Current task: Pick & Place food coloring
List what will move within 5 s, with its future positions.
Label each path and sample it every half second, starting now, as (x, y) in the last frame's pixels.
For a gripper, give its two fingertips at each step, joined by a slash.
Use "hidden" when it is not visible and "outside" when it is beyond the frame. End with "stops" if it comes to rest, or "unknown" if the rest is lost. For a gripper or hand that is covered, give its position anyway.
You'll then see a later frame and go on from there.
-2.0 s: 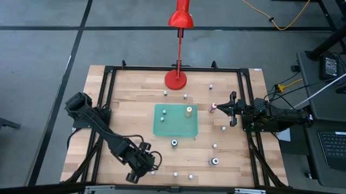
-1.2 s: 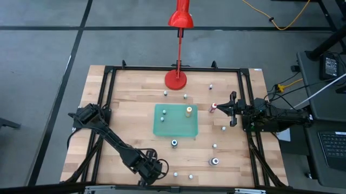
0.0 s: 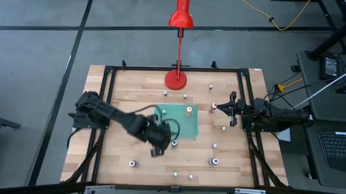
robot's left gripper: (161, 134)/(162, 136) (162, 124)/(163, 126) (163, 124)/(163, 125) (162, 123)/(163, 127) (167, 121)/(167, 125) (173, 152)/(171, 158) (175, 165)/(172, 173) (177, 169)/(175, 177) (178, 170)/(175, 178) (178, 172)/(176, 177) (177, 172)/(176, 174)

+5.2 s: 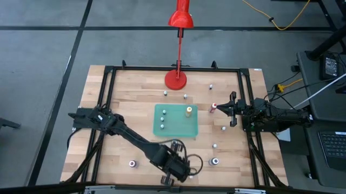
robot's left gripper: (177, 164)/(177, 166) (162, 124)/(162, 125) (168, 116)/(168, 117) (168, 116)/(168, 117) (168, 115)/(167, 117) (168, 117)/(168, 118) (169, 113)/(168, 117) (161, 91)/(160, 97) (154, 80)/(155, 85) (163, 88)/(164, 94) (165, 87)/(166, 94)

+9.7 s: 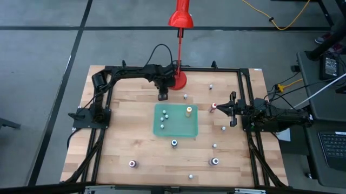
robot's left gripper: (167, 91)/(167, 93) (170, 95)/(170, 96) (170, 119)/(170, 121) (171, 125)/(171, 127) (168, 127)/(167, 129) (170, 121)/(170, 123) stops

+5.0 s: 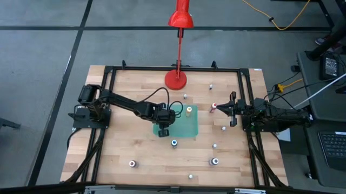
robot's left gripper: (169, 121)/(169, 123) (169, 121)/(169, 123) (169, 121)/(169, 123) (171, 121)/(172, 123) (171, 121)/(172, 123) (172, 120)/(172, 122) (173, 118)/(174, 120) (175, 117)/(175, 119) (175, 116)/(175, 118) (173, 116)/(174, 118) (167, 121)/(167, 123)

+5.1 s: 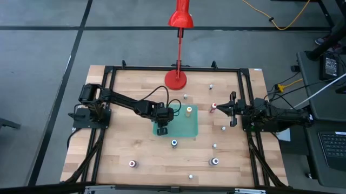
robot's left gripper: (167, 121)/(167, 123) (167, 120)/(168, 124) (168, 105)/(169, 111) (154, 92)/(155, 98) (149, 106)/(149, 111) (136, 131)/(136, 137) (134, 149)/(135, 155) (135, 155)/(139, 164) (135, 158)/(139, 168) (134, 161)/(137, 166) (140, 156)/(143, 162)

